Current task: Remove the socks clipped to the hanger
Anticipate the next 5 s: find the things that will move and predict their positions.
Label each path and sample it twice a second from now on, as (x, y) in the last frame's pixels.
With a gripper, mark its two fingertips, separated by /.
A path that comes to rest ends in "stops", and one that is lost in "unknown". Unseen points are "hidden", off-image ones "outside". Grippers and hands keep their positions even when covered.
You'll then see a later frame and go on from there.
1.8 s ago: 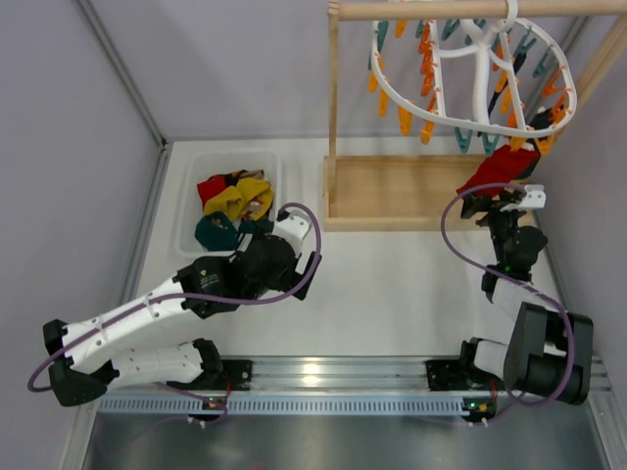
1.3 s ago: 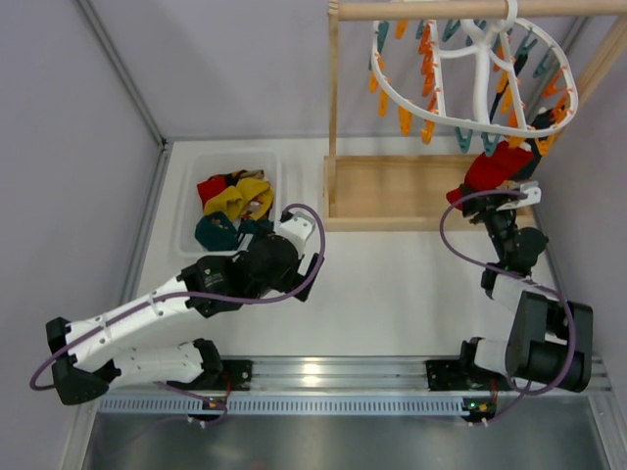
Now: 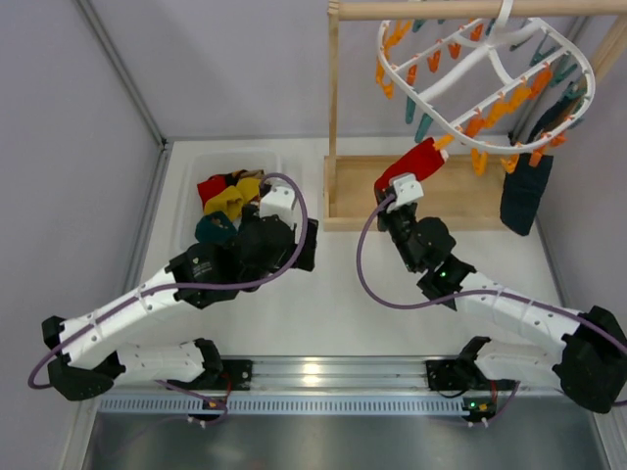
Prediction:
red sock: (410, 169) (381, 154) (389, 155) (403, 158) (402, 157) (398, 159) (396, 162) (405, 183) (416, 198) (420, 206) (423, 210)
plain navy sock: (525, 192) (462, 191) (475, 197) (485, 193) (477, 196) (458, 193) (465, 192) (481, 193) (492, 193) (501, 192) (501, 193)
navy Santa sock: (552, 119) (540, 179) (533, 169) (539, 159) (536, 164) (538, 180) (534, 167) (531, 157) (531, 148) (534, 140) (533, 137)
white clip hanger: (485, 80) (489, 79) (486, 79) (481, 79) (485, 79) (490, 79) (488, 79) (481, 79) (476, 79) (473, 79) (471, 79)
robot's left gripper: (275, 234)/(314, 244) (274, 157)/(322, 164) (325, 129)/(372, 145) (362, 128)/(405, 146) (386, 128)/(426, 146) (381, 120)/(420, 134) (377, 127)/(413, 139) (381, 136)/(407, 151) (398, 135)/(415, 152) (416, 143)/(427, 158) (434, 141)/(443, 152)
robot's right gripper: (376, 188)/(377, 188) (349, 183)/(350, 182) (360, 192)/(361, 191) (385, 179)/(386, 178) (380, 179)/(381, 178) (376, 178)/(377, 178) (373, 192)/(374, 191) (387, 199)/(388, 198) (398, 219)/(398, 219) (396, 231)/(397, 230) (399, 236)/(399, 236)

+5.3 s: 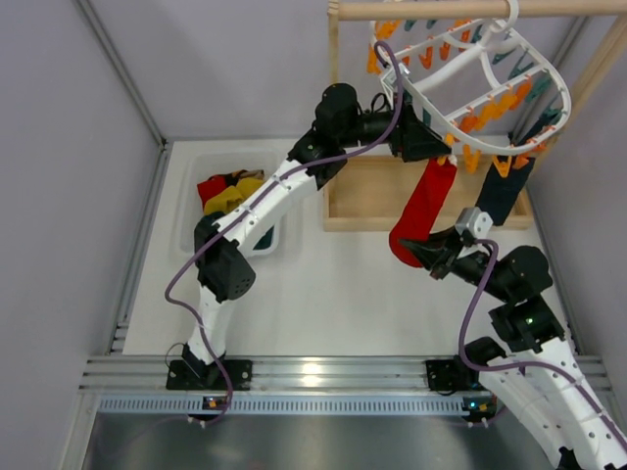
red sock: (422, 211) (420, 211) (422, 211) (422, 216) (421, 220) (408, 253) (411, 255) (411, 252) (358, 245) (269, 201) (247, 214)
plain navy sock: (503, 191) (504, 194) (498, 188) (502, 194) (499, 190) (502, 194) (499, 192) (491, 192) (486, 198) stops
navy Santa sock: (533, 137) (533, 137) (523, 133) (532, 135) (530, 133) (532, 135) (531, 137) (536, 153) (540, 159) (537, 156) (536, 155)
robot's left gripper: (441, 140)/(450, 149) (451, 135)/(456, 139) (454, 136)/(457, 138) (452, 139)/(455, 142) (450, 141)/(456, 145) (453, 139)/(454, 140) (436, 150)/(445, 154) (368, 165)/(391, 169) (243, 201)/(280, 195) (172, 234)/(212, 222) (172, 250)/(211, 237)
robot's right gripper: (399, 237)/(399, 236) (397, 239)/(397, 238) (398, 239)/(399, 238) (401, 242)/(402, 241) (401, 242)/(401, 241) (400, 243)/(400, 242) (404, 245)/(405, 244) (405, 239)/(406, 239) (354, 234)/(354, 234) (260, 195)/(260, 194) (229, 218)/(251, 195)

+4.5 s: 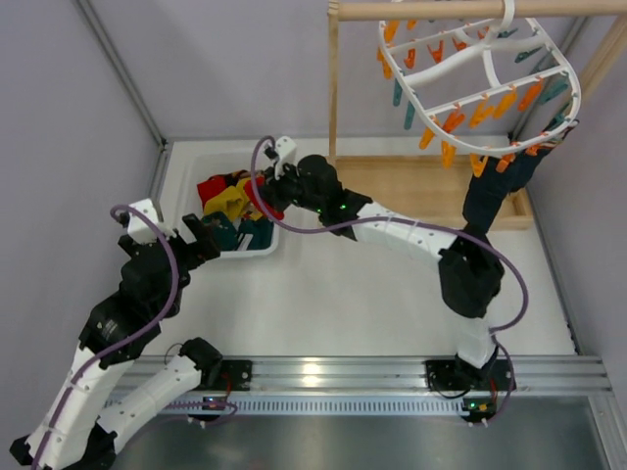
red sock: (262, 198) (246, 215) (239, 222) (239, 222) (239, 222) (239, 222) (239, 222) (239, 222) hidden (239, 222) (239, 222)
plain navy sock: (485, 197) (487, 195) (487, 196) (487, 197) (487, 197) (487, 195) (470, 192) (441, 195) (403, 180) hidden hidden
navy Santa sock: (537, 156) (536, 155) (537, 155) (537, 156) (537, 156) (537, 156) (536, 157) (528, 162) (504, 190) (485, 195) (496, 202)
robot's left gripper: (170, 238)/(210, 226) (172, 250)/(211, 238) (185, 249)/(224, 240) (201, 249)/(240, 245) (206, 250)/(244, 248) (212, 251)/(250, 250) (214, 250)/(252, 250) (232, 236)/(269, 236) (310, 167)/(353, 177) (365, 126)/(410, 145) (386, 134)/(420, 155)
robot's right gripper: (254, 193)/(255, 192) (232, 218)/(254, 195) (340, 220)/(371, 203) (442, 230)/(481, 236) (467, 223)/(508, 237) (468, 210)/(507, 218) (461, 207)/(462, 207) (420, 217)/(421, 217) (378, 211)/(379, 211) (359, 204)/(360, 204) (353, 204)/(354, 204)

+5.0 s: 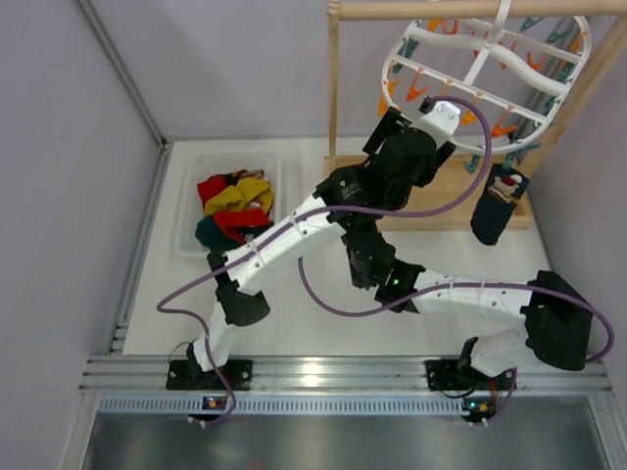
plain navy sock: hidden hidden hidden hidden (344, 246) (284, 215) (221, 185) (228, 183) stops
navy Santa sock: (498, 204) (492, 200) (480, 199) (478, 191) (487, 190) (505, 196) (495, 191) stops
robot's left gripper: (386, 134)/(419, 154) (387, 126)/(415, 141) (395, 125)/(405, 130) (380, 136)/(409, 152) (306, 142)/(350, 154) (208, 212)/(251, 212) (200, 241)/(241, 240) (200, 241)/(241, 240) (205, 241)/(245, 241) (215, 242)/(255, 245) (222, 243)/(262, 248)
robot's right gripper: (353, 204)/(354, 204) (353, 205)/(354, 204) (352, 211)/(353, 211) (370, 237)/(371, 237) (363, 252)/(364, 251) (283, 209)/(284, 208) (216, 178)/(231, 164) (288, 186)/(318, 164) (414, 221)/(452, 216) (484, 221)/(522, 240) (470, 208)/(503, 216)

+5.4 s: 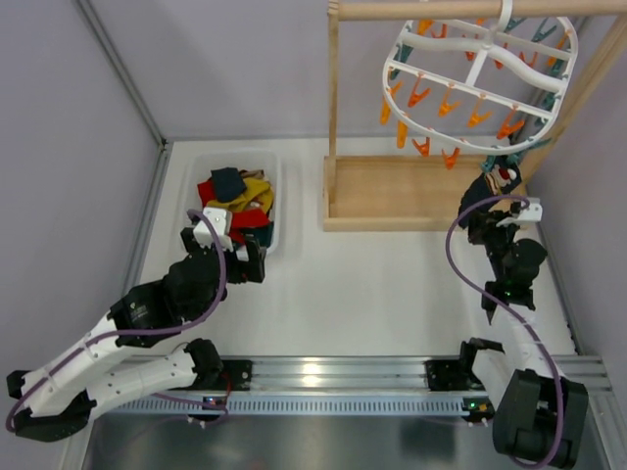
navy Santa sock: (488, 195) (456, 195) (413, 190) hidden hidden hidden hidden hidden (367, 242) (345, 244) (283, 205)
white clip hanger: (480, 79) (480, 79) (488, 76) stops
robot's left gripper: (226, 243)/(265, 249) (257, 205)/(300, 208) (312, 136)/(360, 144) (356, 120)/(401, 138) (368, 125)/(408, 146) (376, 124)/(409, 143) (381, 117)/(404, 130) (388, 118)/(399, 124) (366, 124)/(402, 142) (270, 146)/(317, 151) (197, 218)/(240, 211)
robot's right gripper: (470, 205)/(471, 205) (425, 211)/(426, 210) (372, 200)/(373, 200) (343, 191)/(344, 191) (327, 191)/(328, 191) (326, 196)/(327, 195) (324, 200)/(325, 200) (329, 209)/(329, 208) (338, 230)/(339, 230) (341, 241)/(342, 240) (280, 202)/(281, 202)

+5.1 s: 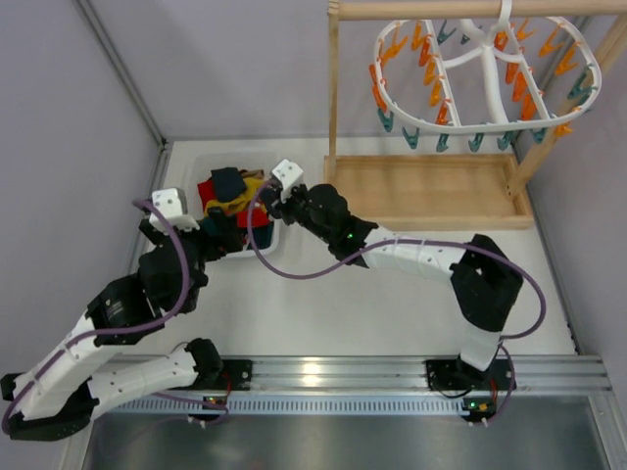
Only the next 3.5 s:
navy Santa sock: (272, 198) (242, 191) (221, 192) (212, 192) stops
robot's left gripper: (193, 222)/(235, 215) (182, 237)/(222, 228) (180, 238)/(221, 230) (189, 235)/(230, 227) (183, 230)/(223, 221) (194, 230)/(232, 225) (195, 245)/(232, 241) (191, 246)/(229, 241)
robot's right gripper: (270, 194)/(270, 194) (209, 170)/(213, 164) (233, 200)/(247, 182) (313, 206)/(346, 185) (430, 217)/(473, 215) (484, 236)/(532, 239) (498, 250)/(546, 252) (497, 250)/(546, 253)

